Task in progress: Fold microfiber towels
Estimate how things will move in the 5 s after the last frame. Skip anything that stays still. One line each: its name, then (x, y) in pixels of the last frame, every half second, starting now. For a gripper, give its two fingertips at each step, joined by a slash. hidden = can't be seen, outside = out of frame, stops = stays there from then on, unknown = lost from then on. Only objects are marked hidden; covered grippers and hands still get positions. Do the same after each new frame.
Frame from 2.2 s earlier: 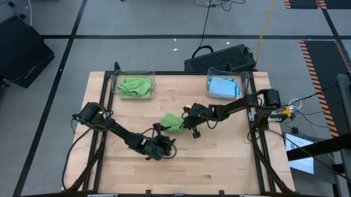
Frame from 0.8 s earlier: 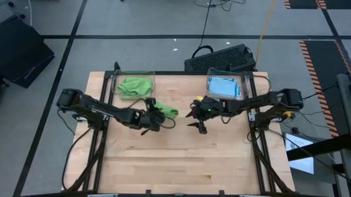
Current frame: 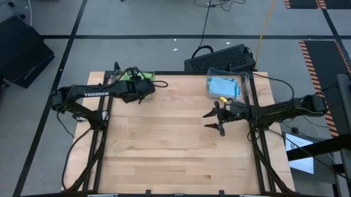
robot's left gripper: (138, 77)/(138, 77) (133, 79)/(133, 80) (131, 79)/(131, 79) (134, 81)/(135, 85) (132, 85)/(134, 93) (133, 82)/(135, 85) (127, 89)/(127, 89) (130, 86)/(130, 87) (135, 85)/(135, 85) (149, 103)/(149, 103) (152, 107)/(152, 107)
robot's right gripper: (203, 125)/(202, 117) (206, 127)/(204, 120) (206, 127)/(204, 120) (206, 128)/(204, 120) (206, 128)/(204, 120) (206, 128)/(204, 120) (206, 128)/(204, 120) (206, 128)/(204, 120) (205, 124)/(204, 120) (206, 119)/(206, 119) (208, 118)/(208, 118)

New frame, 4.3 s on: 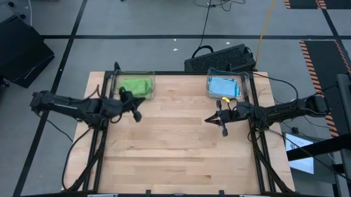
robot's left gripper: (145, 97)/(145, 97) (149, 105)/(150, 106) (160, 113)/(160, 113) (170, 119)/(170, 120) (163, 120)/(163, 120) (162, 122)/(162, 122) (161, 124)/(161, 124) (152, 123)/(152, 123) (144, 122)/(144, 122) (137, 117)/(137, 117) (135, 113)/(135, 113)
robot's right gripper: (204, 121)/(204, 120) (208, 118)/(208, 118) (208, 119)/(208, 119) (211, 120)/(211, 120) (211, 121)/(211, 121) (211, 121)/(211, 121) (211, 121)/(211, 121) (212, 120)/(212, 120) (214, 114)/(214, 114) (216, 114)/(216, 114) (219, 115)/(219, 115)

